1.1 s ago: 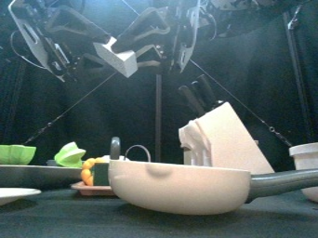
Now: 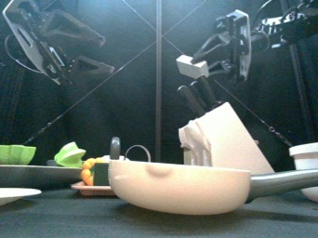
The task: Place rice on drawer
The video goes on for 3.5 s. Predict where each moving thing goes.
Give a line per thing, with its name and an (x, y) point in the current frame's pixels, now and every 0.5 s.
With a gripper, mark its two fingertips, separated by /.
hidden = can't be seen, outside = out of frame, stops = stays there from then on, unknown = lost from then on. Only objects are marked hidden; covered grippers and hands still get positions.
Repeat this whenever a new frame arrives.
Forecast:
left gripper: (104, 42)/(114, 70) (104, 44)/(113, 73) (104, 44)/(113, 73) (104, 44)/(113, 73) (104, 44)/(113, 73) (104, 45)/(112, 73) (102, 47)/(111, 75) (101, 48)/(110, 76)
right gripper: (192, 61)/(199, 71) (217, 109)/(223, 115) (225, 128)/(232, 135) (219, 123)/(237, 139) (217, 112)/(234, 131) (217, 102)/(232, 122) (217, 98)/(230, 116) (217, 95)/(229, 113)

